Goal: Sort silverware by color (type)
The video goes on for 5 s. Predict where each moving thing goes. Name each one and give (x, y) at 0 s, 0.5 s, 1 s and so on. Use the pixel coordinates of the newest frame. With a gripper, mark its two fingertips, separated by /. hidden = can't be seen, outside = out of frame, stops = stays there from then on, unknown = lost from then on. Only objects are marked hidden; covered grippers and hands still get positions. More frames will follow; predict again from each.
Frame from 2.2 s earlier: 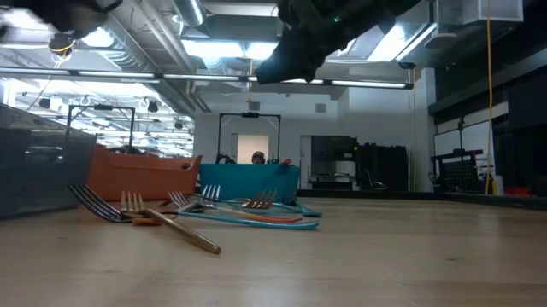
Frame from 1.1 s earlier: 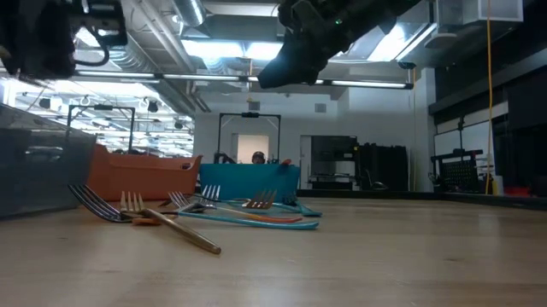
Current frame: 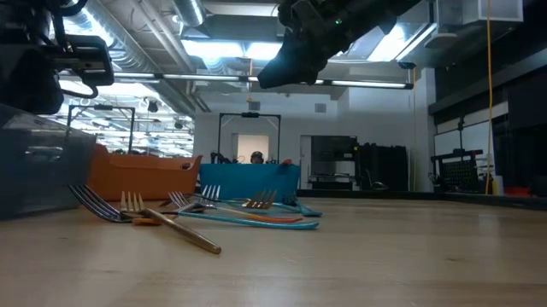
blue-handled fork: (301, 206) (301, 206) (301, 206) (301, 206) (301, 206) (301, 206) (301, 206) (303, 206) (308, 206) (309, 206) (316, 204)
robot's left gripper: outside (3, 125)/(12, 124) (83, 22)/(89, 17) (167, 23)/(169, 16) (193, 46)/(194, 41) (192, 51)/(193, 47) (189, 57)/(190, 53) stops
robot's right gripper: (260, 80)/(262, 86) (262, 84)/(264, 89) (274, 98)/(276, 103) (280, 103)/(282, 109) (288, 115)/(294, 120) (290, 144)/(298, 148) (292, 186)/(301, 187) (292, 197)/(302, 198) (289, 209)/(299, 209) (291, 210)/(301, 210) (296, 210)/(296, 210)

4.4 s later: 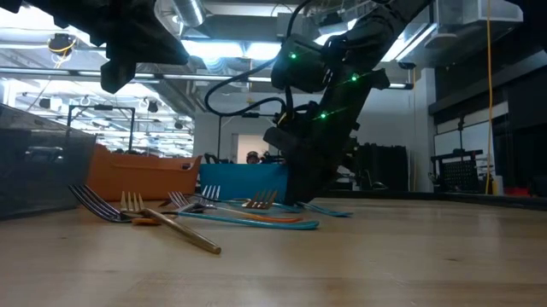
blue-handled fork: (308, 206) (315, 204) (322, 202) (319, 175) (288, 110) (255, 68) (229, 43) (184, 72) (167, 117) (163, 137) hidden
robot's left gripper: (187, 61)/(188, 57) (187, 61)/(188, 57) (188, 62)/(189, 58) (190, 63)/(191, 60) (190, 29)/(189, 25) outside outside outside outside stops
robot's right gripper: (291, 210)/(301, 210) (295, 211)/(297, 211) (296, 205)/(297, 205) (289, 175)/(289, 175) (263, 113)/(263, 113) (235, 37)/(235, 37) (214, 29)/(214, 29) (163, 56)/(163, 56) (152, 112)/(152, 112) (146, 136)/(146, 136) (143, 134)/(143, 132)

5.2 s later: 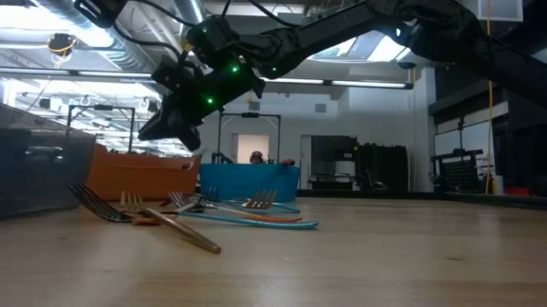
robot's left gripper: outside outside outside outside outside outside (241, 18)/(240, 14) (231, 86)/(229, 82) (181, 190)/(175, 190) (173, 201)/(166, 201) (191, 193)/(174, 192)
robot's right gripper: (143, 135)/(143, 131) (142, 136)/(143, 130) (157, 123)/(158, 118) (208, 51)/(208, 47) (300, 20)/(298, 20) (345, 16)/(344, 18) (367, 57)/(365, 57) (389, 100)/(387, 99) (386, 115)/(384, 114) stops

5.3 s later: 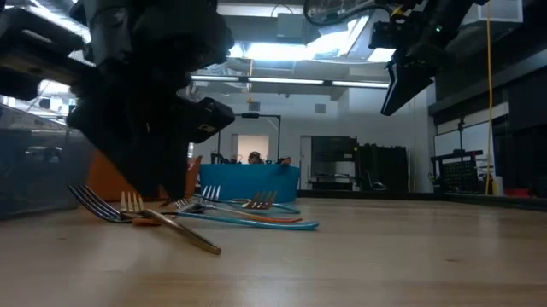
gold fork: (168, 223) (168, 223) (165, 223) (165, 223) (167, 223) (169, 223) (173, 174) (92, 111) (10, 58) hidden (7, 167)
blue-handled fork: (193, 216) (193, 216) (189, 216) (189, 216) (189, 216) (180, 216) (176, 216) stops
robot's left gripper: (176, 200)/(155, 200) (175, 202)/(155, 204) (161, 216)/(141, 220) (171, 212)/(152, 215) (166, 234)/(145, 238) (164, 236)/(157, 238) (174, 184)/(172, 184) (99, 54)/(97, 53) outside outside (10, 142)/outside

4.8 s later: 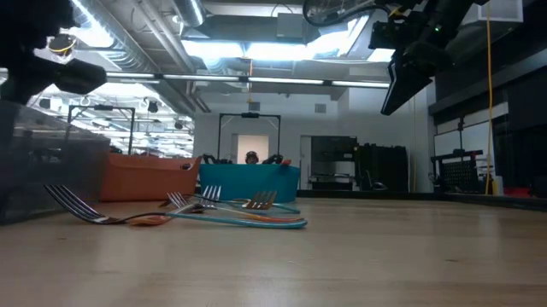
gold fork: (7, 164) (8, 173) (9, 177) hidden hidden hidden hidden hidden hidden hidden hidden
robot's left gripper: (3, 145)/outside (14, 140)/outside outside (2, 172)/outside (69, 134)/(69, 134) (153, 78)/(152, 77) (222, 55)/(221, 48) (283, 75)/(282, 70) (269, 165)/(264, 167) (246, 184)/(238, 188) (247, 192)/(237, 197)
robot's right gripper: (384, 115)/(383, 114) (384, 114)/(383, 114) (384, 115)/(383, 114) (384, 114)/(383, 114) (383, 114)/(382, 114) (356, 94)/(355, 96) stops

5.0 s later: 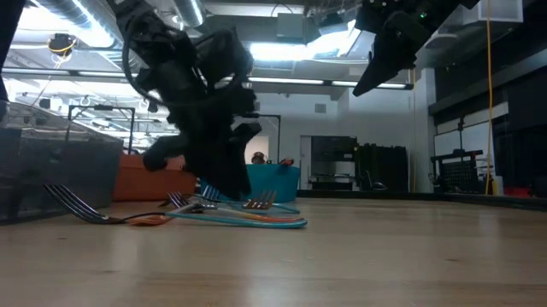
gold fork: (250, 203) (257, 203) (267, 202) (277, 160) hidden hidden (121, 36) (50, 73) (40, 103) (37, 114) (40, 111)
robot's left gripper: (247, 192)/(237, 197) (251, 205)/(242, 211) (250, 207)/(248, 208) (261, 183)/(260, 184) (261, 50)/(261, 49) outside (125, 38)/(127, 36) (32, 64)/(36, 62) outside/(2, 100) (20, 108)/(25, 107) (30, 106)/(35, 105)

